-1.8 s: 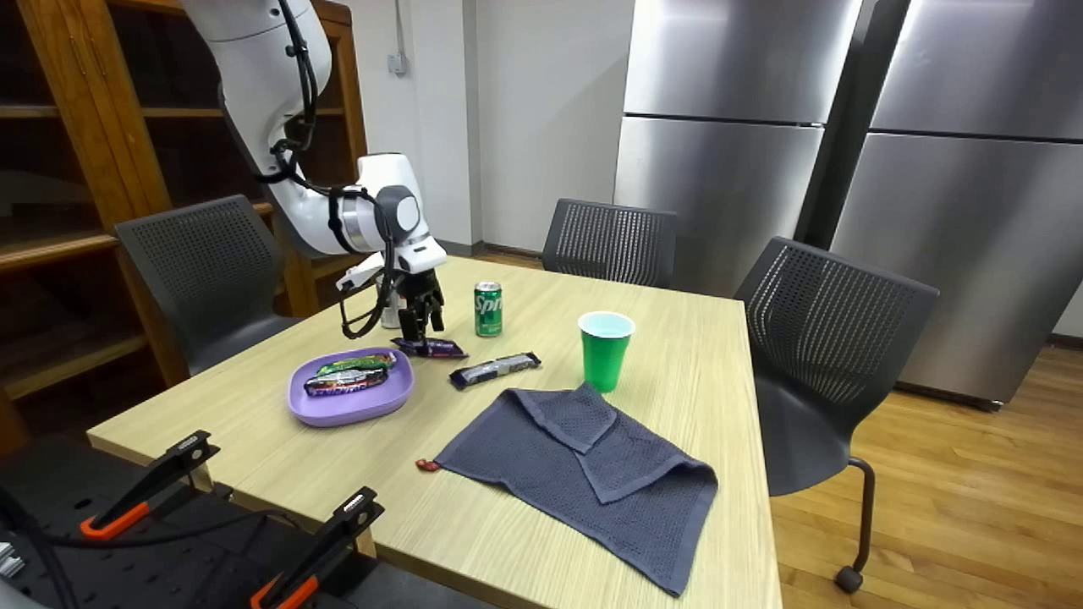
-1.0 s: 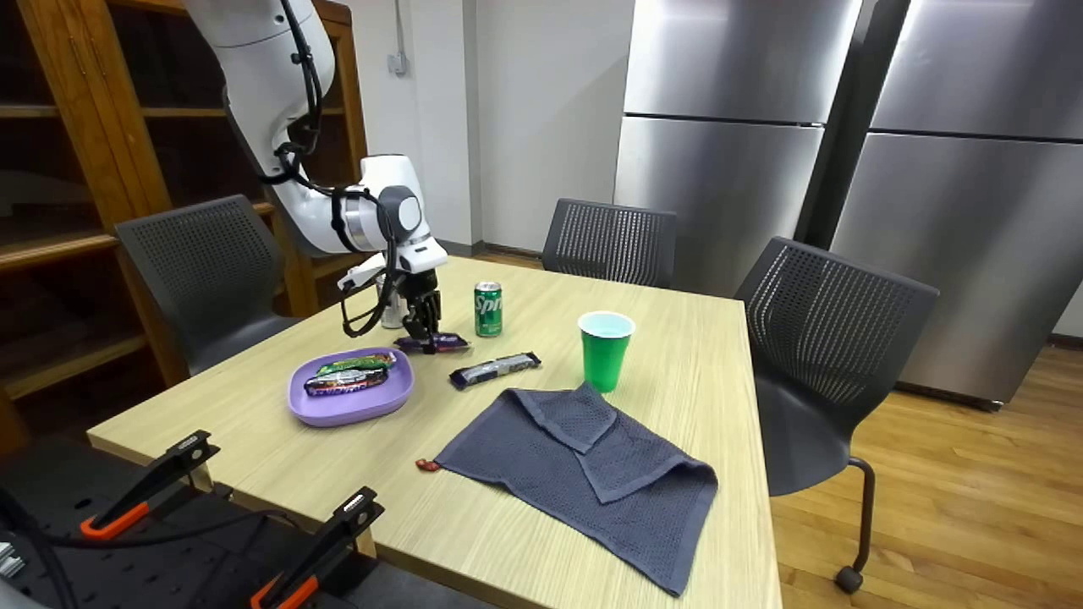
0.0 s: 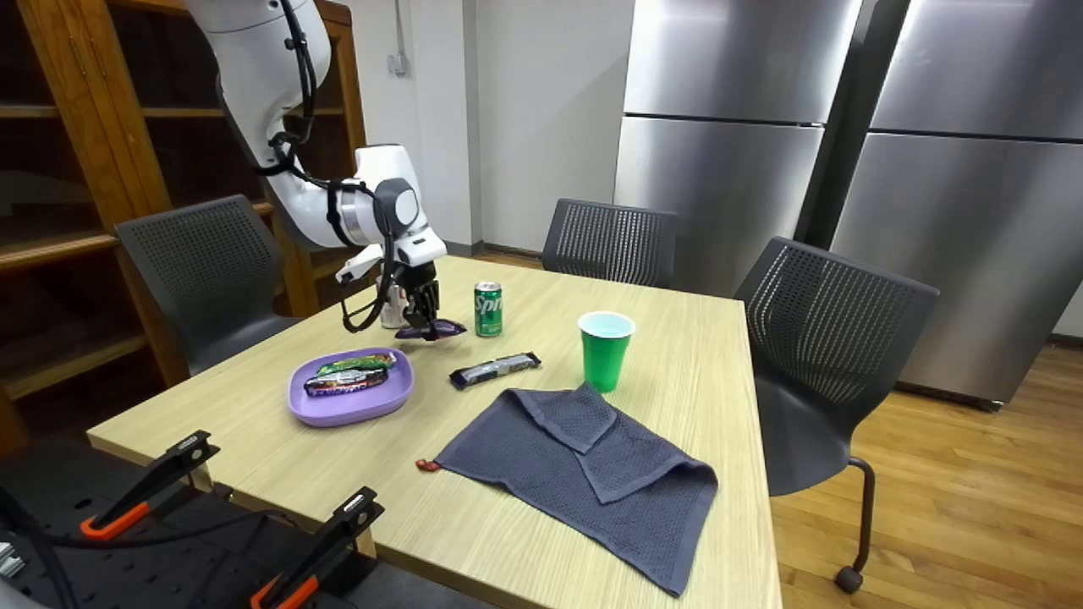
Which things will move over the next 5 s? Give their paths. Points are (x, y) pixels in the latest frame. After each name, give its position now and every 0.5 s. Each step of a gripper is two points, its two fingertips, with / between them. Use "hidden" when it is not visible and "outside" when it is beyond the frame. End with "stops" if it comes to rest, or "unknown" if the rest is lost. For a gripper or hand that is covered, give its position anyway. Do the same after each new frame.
purple snack bar: (430, 330) (416, 326) (403, 322) (382, 332) (365, 350) (356, 360) (354, 363) (353, 375) (355, 396) stops
gripper: (431, 341)/(432, 337) (424, 334)/(426, 330) (404, 333)/(405, 328) (381, 344)/(382, 340) (363, 364)/(363, 360) (357, 372)/(357, 368) (353, 374)/(353, 369) (352, 377)/(352, 369) (352, 381)/(352, 356) (370, 375)/(371, 347) (410, 362)/(409, 334)

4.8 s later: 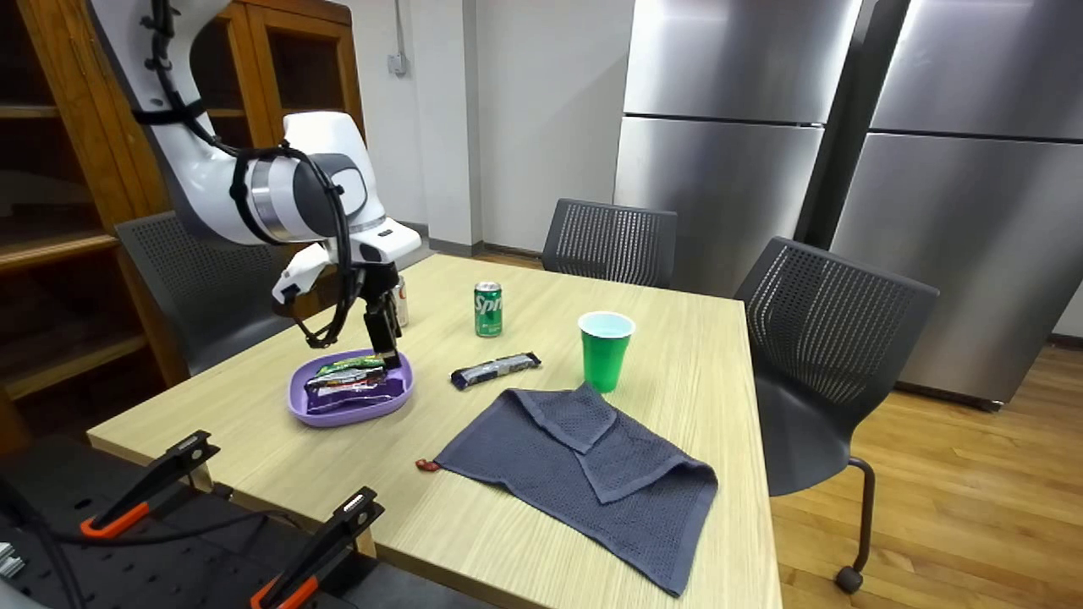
silver and black snack bar: (494, 369) (494, 369) (494, 369) (494, 369) (494, 369) (495, 368) (496, 366) (497, 364) (496, 351) (485, 336) (458, 326)
gripper: (394, 367)/(394, 339) (432, 359)/(430, 332) (462, 364)/(458, 338) (482, 369)/(477, 344) (490, 373)/(485, 350) (493, 377)/(487, 354) (494, 378)/(489, 360) (496, 371)/(494, 364) (498, 361)/(496, 355) (484, 344)/(482, 339) (458, 330)/(457, 325)

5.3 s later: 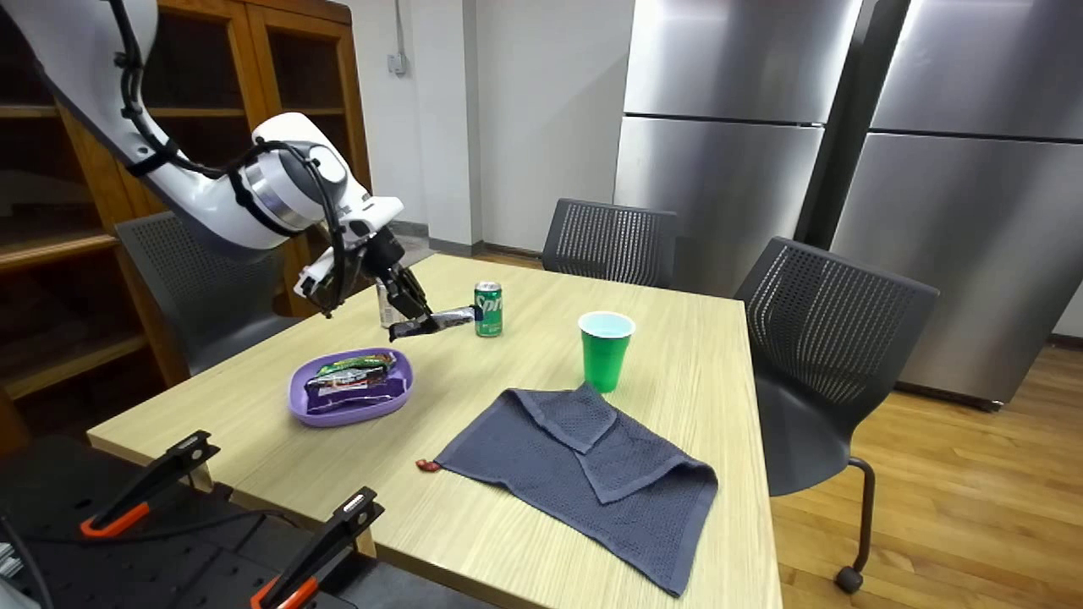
silver and black snack bar: (435, 321) (405, 331) (382, 342) (367, 354) (362, 364) (359, 373) stops
gripper: (434, 329)/(434, 325) (401, 339)/(403, 335) (378, 348)/(380, 344) (359, 363)/(361, 359) (357, 372)/(359, 369) (354, 380)/(356, 378) (353, 386)/(355, 384) (353, 388)/(355, 386) (354, 383)/(358, 378) (353, 372)/(359, 365) (359, 364)/(366, 356)

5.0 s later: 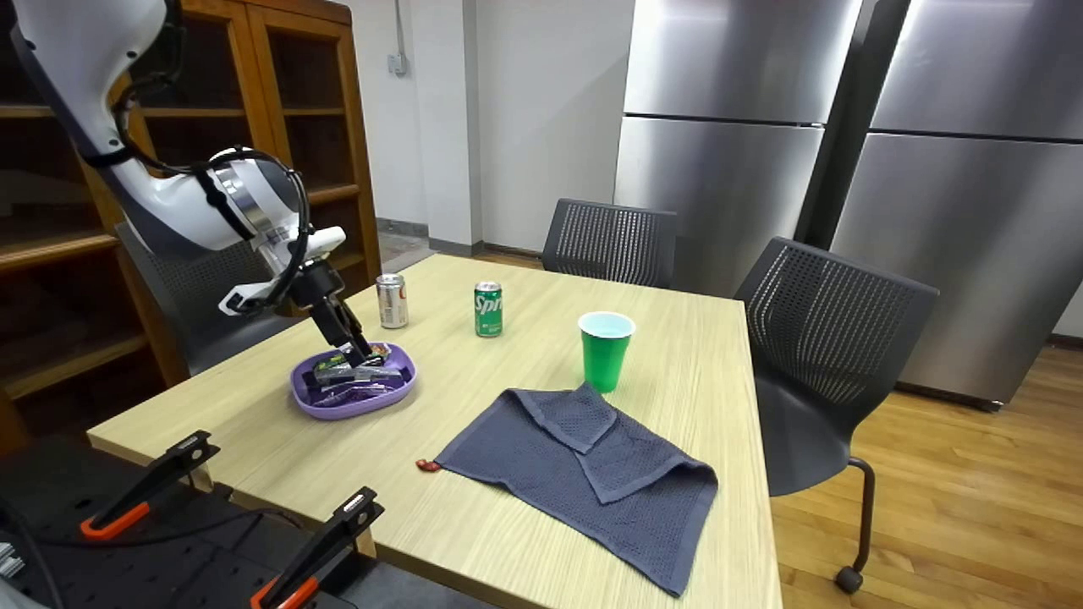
gripper: (359, 364)/(366, 356) (369, 350)/(378, 340) (388, 345)/(401, 333) (414, 357)/(429, 339) (440, 372)/(457, 349) (465, 381)/(485, 353) (484, 392)/(507, 360) (500, 401)/(522, 366) (513, 417)/(535, 381) (521, 421)/(542, 384) (530, 427)/(549, 391)

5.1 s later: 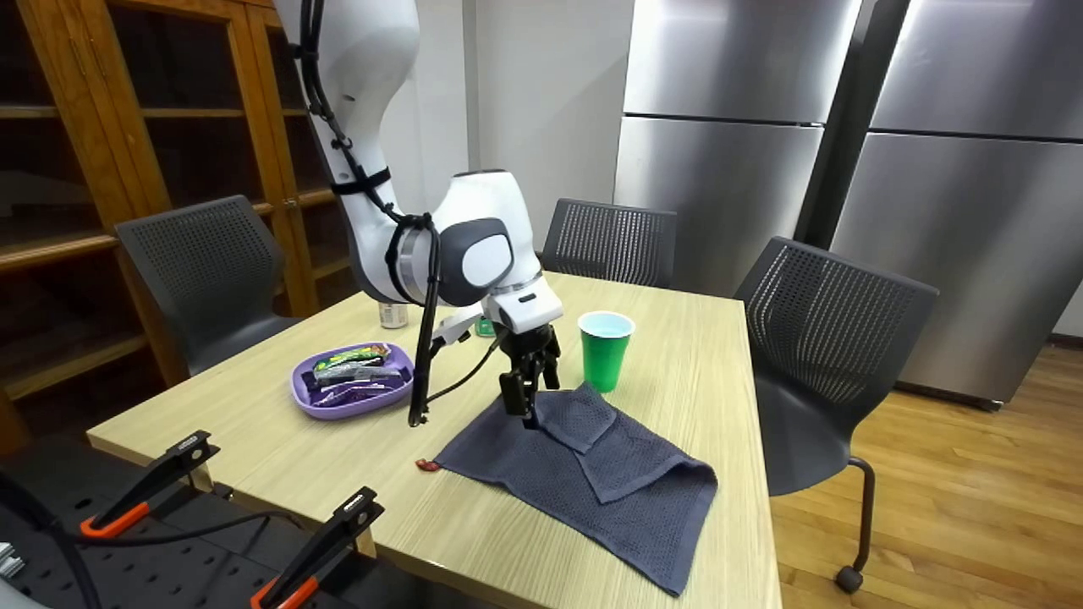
gripper: (532, 429)/(551, 392) (536, 431)/(553, 394) (539, 436)/(555, 399) (542, 434)/(557, 397) (545, 428)/(559, 391) (546, 426)/(560, 389) (546, 429)/(561, 393) (547, 429)/(562, 393) (551, 428)/(561, 402) (558, 414)/(561, 405) (558, 412)/(561, 403)

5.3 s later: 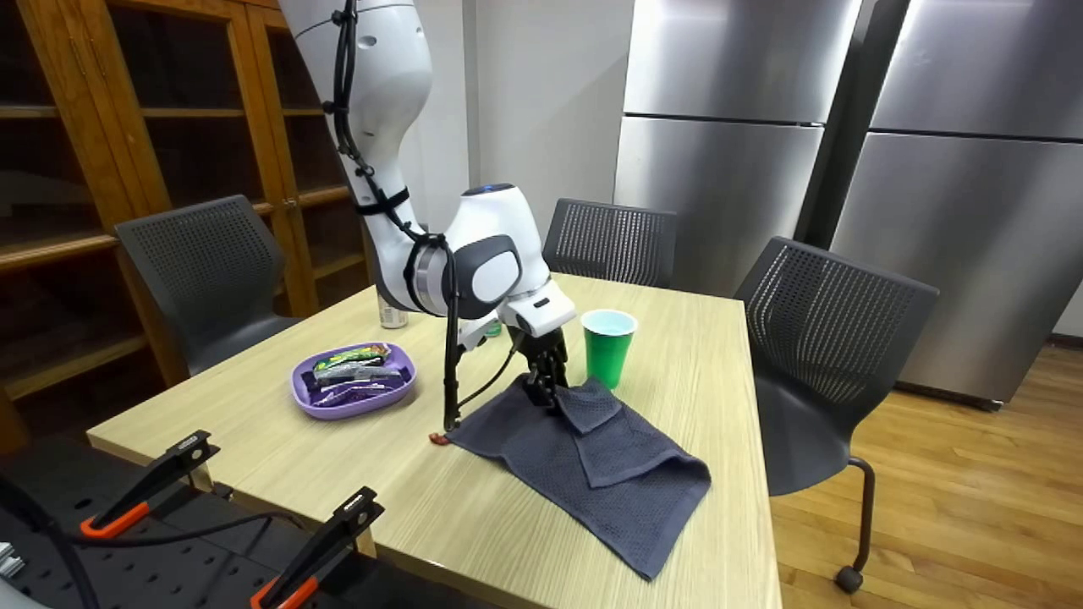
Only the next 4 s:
gripper: (555, 416)/(561, 396) (554, 422)/(565, 385) (565, 428)/(575, 391) (573, 436)/(584, 398) (580, 442)/(591, 403) (579, 445)/(591, 406) (581, 444)/(591, 412) (587, 437)/(589, 428) (589, 426)/(589, 424)

